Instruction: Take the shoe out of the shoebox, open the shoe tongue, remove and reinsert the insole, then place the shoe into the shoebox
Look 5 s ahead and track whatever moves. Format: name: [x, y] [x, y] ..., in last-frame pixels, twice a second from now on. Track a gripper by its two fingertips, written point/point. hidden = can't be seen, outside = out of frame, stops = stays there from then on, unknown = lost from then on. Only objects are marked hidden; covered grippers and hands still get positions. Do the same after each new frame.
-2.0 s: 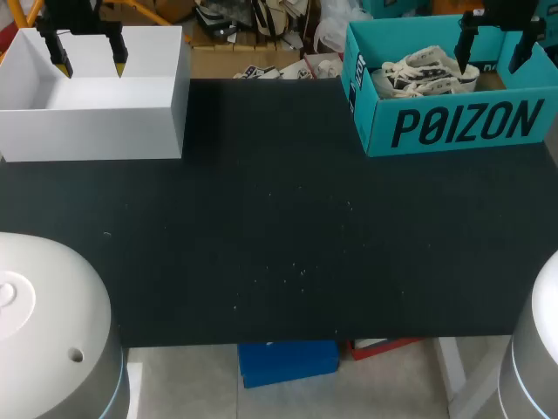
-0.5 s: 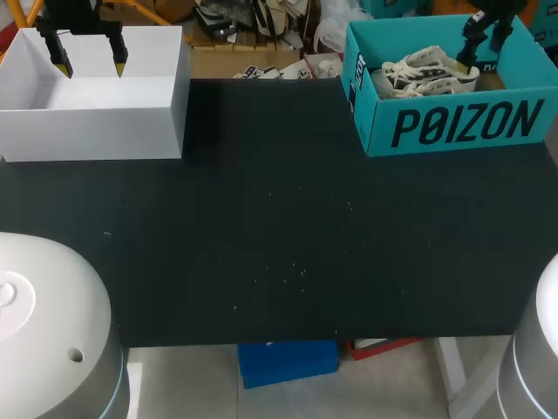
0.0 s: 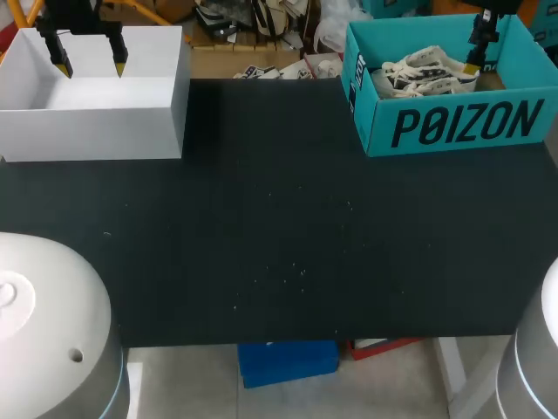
black and cream canvas shoe: [429, 94] [429, 94] [429, 94] [429, 94] [429, 94] [429, 94] [453, 69] [450, 44] [399, 69] [337, 138] [296, 193]
robot's right gripper: [465, 69]/[471, 42] [450, 64]/[449, 52] [447, 71]/[445, 62] [443, 85]/[440, 76] [440, 99]/[438, 91] [435, 96]/[435, 96] [450, 63]/[449, 63] [452, 25]/[452, 24] [401, 36]/[401, 36] [335, 125]/[334, 125] [295, 179]/[295, 178]

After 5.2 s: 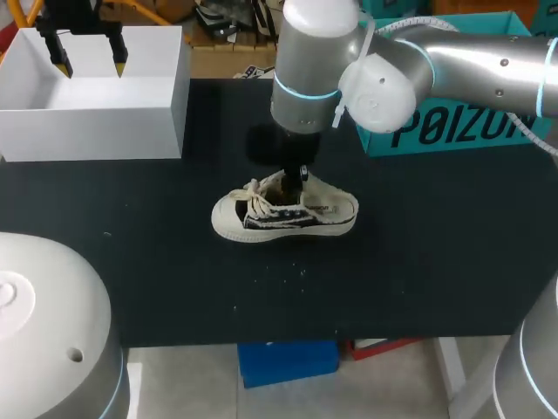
robot's right gripper: [287, 193]/[287, 192] [281, 205]/[280, 195] [284, 200]/[282, 165] [313, 186]/[311, 150] [330, 187]/[327, 151] [331, 188]/[328, 152] [339, 201]/[335, 164] [345, 220]/[342, 186] [338, 232]/[338, 199] [330, 240]/[330, 207] [328, 240]/[329, 208]

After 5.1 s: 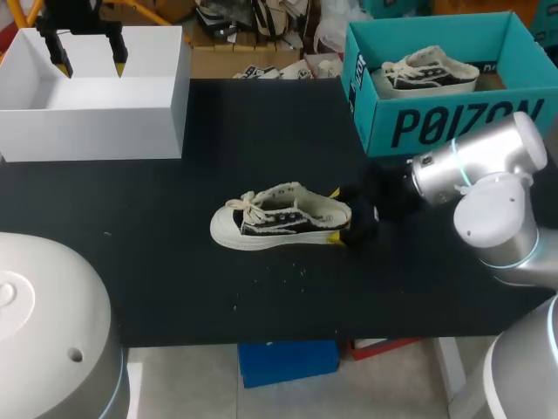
robot's left gripper: [72, 72]/[117, 71] [72, 72]/[117, 71] [70, 72]/[116, 71] [123, 78]/[172, 78] [137, 89]/[186, 90] [191, 107]/[239, 116] [218, 125]/[264, 134] [226, 145]/[274, 149] [266, 169]/[311, 178] [277, 188]/[319, 200] [272, 194]/[312, 208]

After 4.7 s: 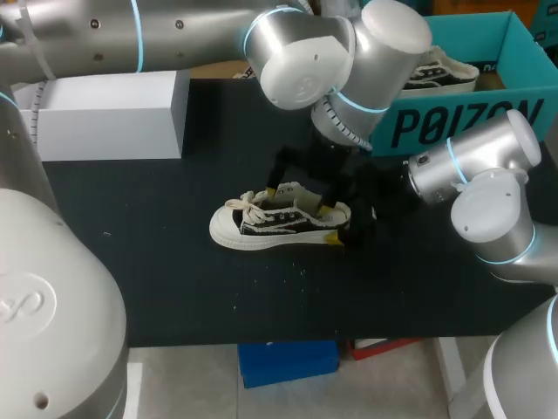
robot's left gripper: [275, 190]/[316, 203] [271, 197]/[311, 212] [276, 202]/[297, 211] [289, 198]/[290, 198] [286, 185]/[287, 186] [267, 181]/[268, 181] [246, 187]/[252, 188] [209, 187]/[247, 194] [189, 193]/[234, 198] [177, 206]/[221, 210] [171, 214]/[215, 217]

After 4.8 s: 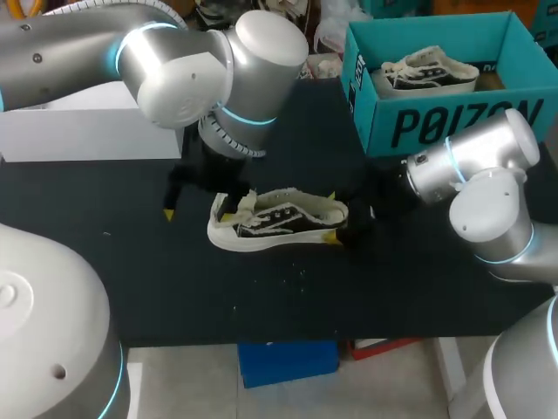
robot's left gripper: [172, 212]/[216, 214] [174, 205]/[218, 209] [224, 173]/[245, 180] [272, 166]/[272, 166] [280, 168]/[280, 168] [285, 173]/[285, 173] [283, 188]/[283, 188] [288, 187]/[288, 187] [290, 174]/[290, 174] [292, 183]/[292, 183] [288, 184]/[288, 184]

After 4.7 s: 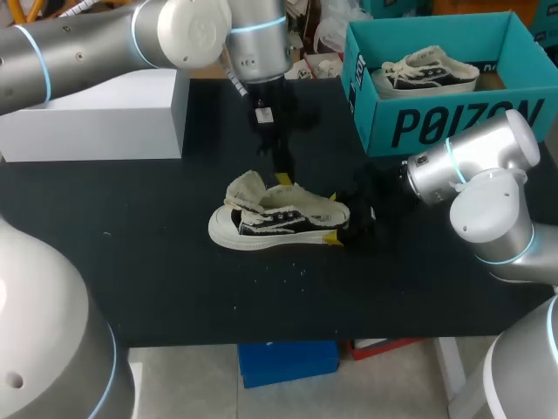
robot's left gripper: [292, 182]/[292, 182] [288, 193]/[288, 193] [295, 214]/[295, 214] [301, 229]/[301, 229] [303, 230]/[302, 232] [296, 226]/[296, 234] [290, 226]/[291, 235] [288, 219]/[289, 230] [286, 217]/[286, 226] [288, 219]/[289, 224] [290, 221]/[290, 223]

